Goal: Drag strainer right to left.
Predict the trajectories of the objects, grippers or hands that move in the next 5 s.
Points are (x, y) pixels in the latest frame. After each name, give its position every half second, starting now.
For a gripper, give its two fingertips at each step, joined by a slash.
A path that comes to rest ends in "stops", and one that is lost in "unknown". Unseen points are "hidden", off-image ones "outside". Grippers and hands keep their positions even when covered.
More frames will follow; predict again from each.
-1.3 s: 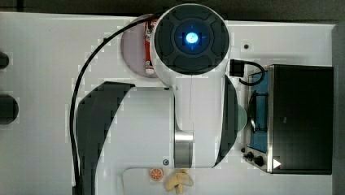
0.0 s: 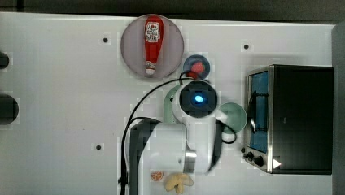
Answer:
green oval strainer: (184, 117) (184, 117) (184, 117) (184, 117) (166, 115) (147, 115) (128, 116) (108, 118) (86, 120) (73, 119) (70, 120)
gripper: (188, 131)/(181, 104) (177, 134)/(174, 110) (169, 130)/(166, 109) (164, 131)/(163, 109) (147, 129)/(146, 107) (121, 124)/(118, 103) (106, 131)/(103, 111) (87, 124)/(88, 102) (73, 124)/(75, 102) (57, 129)/(59, 106) (65, 136)/(61, 113)

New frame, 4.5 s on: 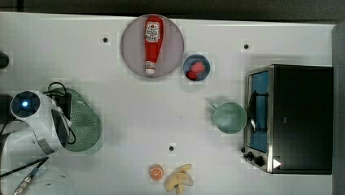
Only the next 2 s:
gripper: (58, 128)/(59, 106) (65, 135)/(61, 113) (87, 110)/(72, 83) (248, 110)/(228, 71) (274, 128)/(257, 91)

